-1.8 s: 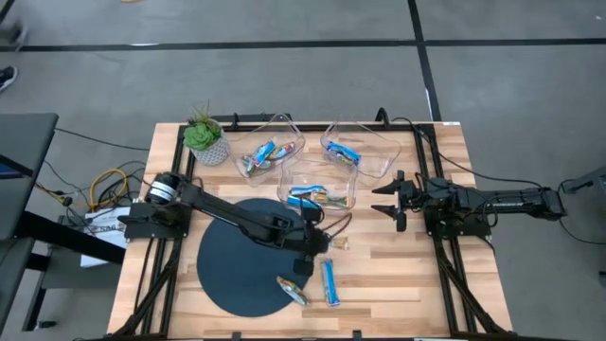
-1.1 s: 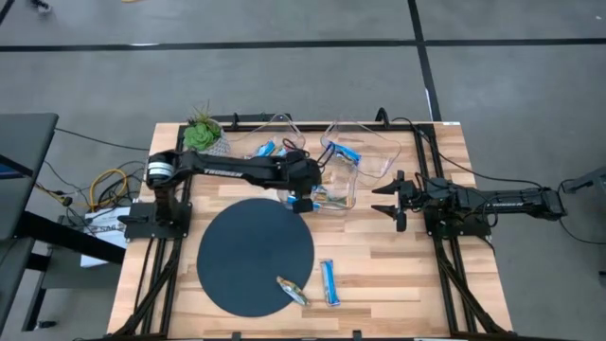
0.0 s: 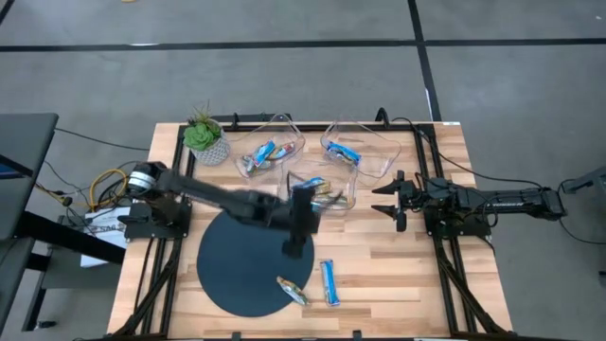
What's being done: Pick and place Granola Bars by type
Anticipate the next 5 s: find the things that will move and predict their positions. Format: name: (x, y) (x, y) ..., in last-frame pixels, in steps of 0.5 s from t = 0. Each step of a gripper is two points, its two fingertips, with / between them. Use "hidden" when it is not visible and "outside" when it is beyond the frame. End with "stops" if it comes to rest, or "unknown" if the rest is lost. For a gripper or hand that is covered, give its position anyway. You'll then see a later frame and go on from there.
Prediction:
light blue and white granola bar: (293, 291) (293, 291) hidden hidden hidden (301, 292) (311, 287) (328, 232) (327, 178) (322, 177) (320, 178)
robot's left gripper: (319, 214)/(317, 228) (287, 282)/(280, 295) (293, 288)/(285, 299) (298, 286)/(291, 296) (301, 283)/(294, 293) (300, 291)/(298, 294) (309, 281)/(307, 283) (324, 229)/(323, 230) (322, 180)/(322, 181) (318, 177)/(318, 180) (323, 181)/(323, 193)

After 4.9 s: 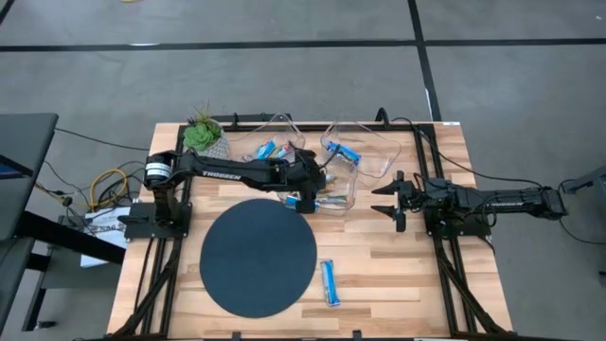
blue granola bar: (329, 282) (329, 282) (329, 282) (329, 282) (329, 282) (329, 283) (331, 281) (338, 268) (344, 210) (342, 149) (347, 129)
robot's left gripper: (321, 177)/(321, 188) (328, 220)/(322, 231) (323, 255)/(313, 260) (334, 275)/(324, 279) (334, 283)/(323, 287) (337, 285)/(327, 288) (332, 290)/(330, 291) (344, 275)/(342, 276) (350, 219)/(349, 220) (342, 141)/(342, 142) (354, 127)/(354, 128)

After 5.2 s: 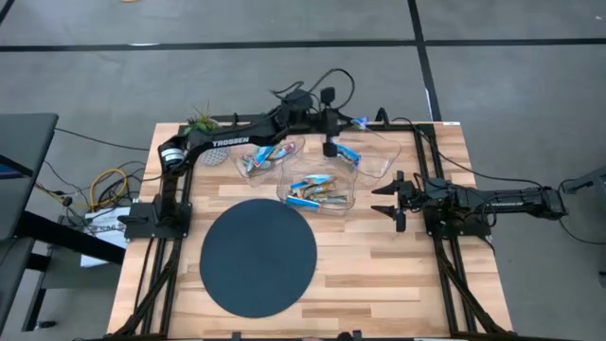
blue granola bar: (350, 124) (339, 131) (338, 134) (338, 140) (338, 147) (338, 152) stops
robot's left gripper: (357, 121)/(357, 122) (347, 128)/(347, 129) (344, 126)/(345, 132) (340, 114)/(343, 128) (347, 128)/(350, 143) (313, 171)/(316, 186) (267, 191)/(270, 205) (252, 201)/(253, 216) (240, 205)/(239, 221) (236, 197)/(235, 213) (236, 197)/(236, 213)

